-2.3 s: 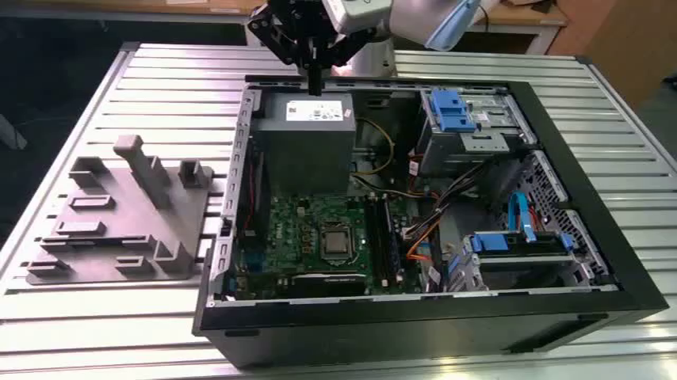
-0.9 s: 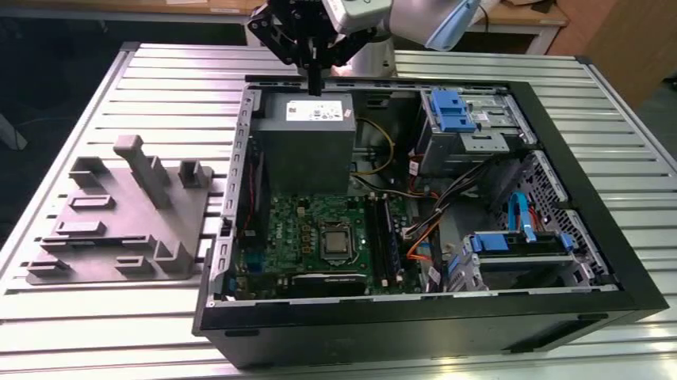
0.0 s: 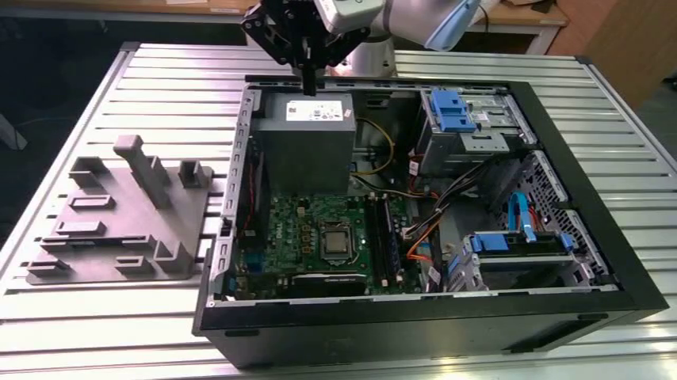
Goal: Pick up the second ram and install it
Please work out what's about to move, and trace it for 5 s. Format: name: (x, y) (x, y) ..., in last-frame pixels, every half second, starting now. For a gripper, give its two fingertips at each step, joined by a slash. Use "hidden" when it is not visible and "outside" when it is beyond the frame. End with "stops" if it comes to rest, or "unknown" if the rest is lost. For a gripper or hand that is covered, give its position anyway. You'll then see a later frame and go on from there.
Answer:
gripper: (309, 91)/(309, 91) (303, 91)/(303, 91) (297, 91)/(297, 91) (290, 91)/(290, 91) (284, 91)/(283, 91) (277, 91)/(277, 91) (269, 91)/(269, 91) (260, 91)/(260, 91) (253, 92)/(253, 92) (246, 93)/(246, 93) (240, 94)/(240, 94)

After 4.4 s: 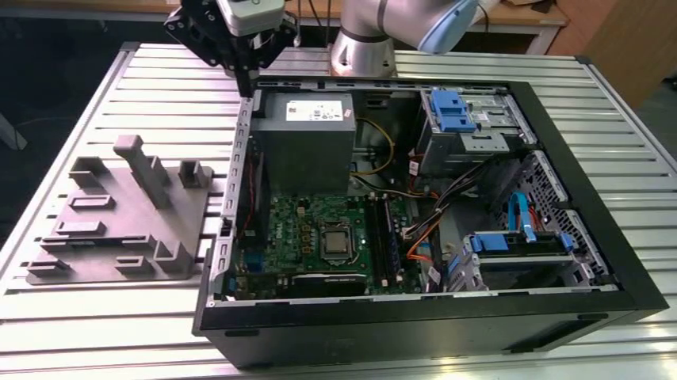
gripper: (247, 93)/(247, 93) (241, 94)/(241, 94) (235, 96)/(235, 96) (227, 98)/(227, 98) (221, 100)/(221, 100) (215, 102)/(215, 102) (208, 105)/(208, 105) (202, 107)/(202, 107) (197, 110)/(197, 110) (192, 112)/(192, 112) (189, 114)/(189, 114)

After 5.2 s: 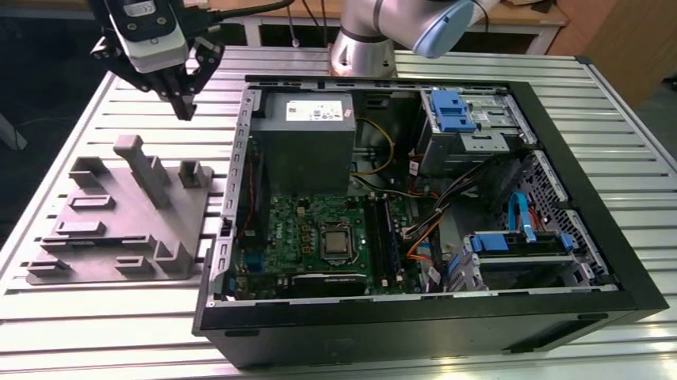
gripper: (187, 115)/(187, 115) (184, 118)/(184, 118) (181, 121)/(180, 121) (177, 125)/(177, 125) (173, 129)/(173, 129) (168, 133)/(168, 133) (163, 138)/(163, 138) (158, 145)/(158, 145) (152, 151)/(152, 151) (144, 157)/(144, 157) (136, 161)/(136, 161)

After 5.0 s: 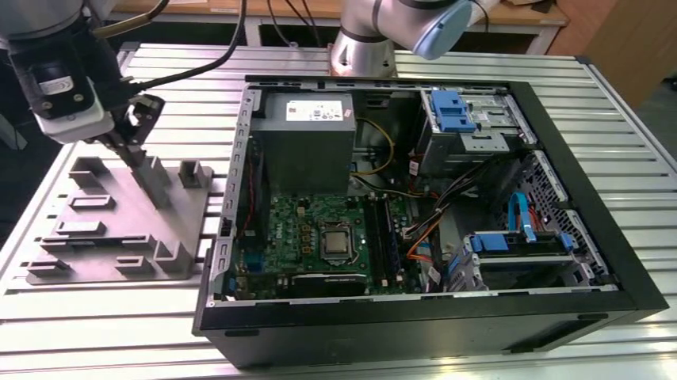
gripper: (136, 161)/(136, 161) (126, 164)/(126, 164) (117, 167)/(117, 167) (109, 169)/(109, 169) (101, 172)/(101, 172) (95, 176)/(94, 176) (91, 181)/(91, 181) (89, 186)/(88, 186) (86, 192)/(86, 192) (84, 197)/(84, 197) (83, 199)/(83, 199)

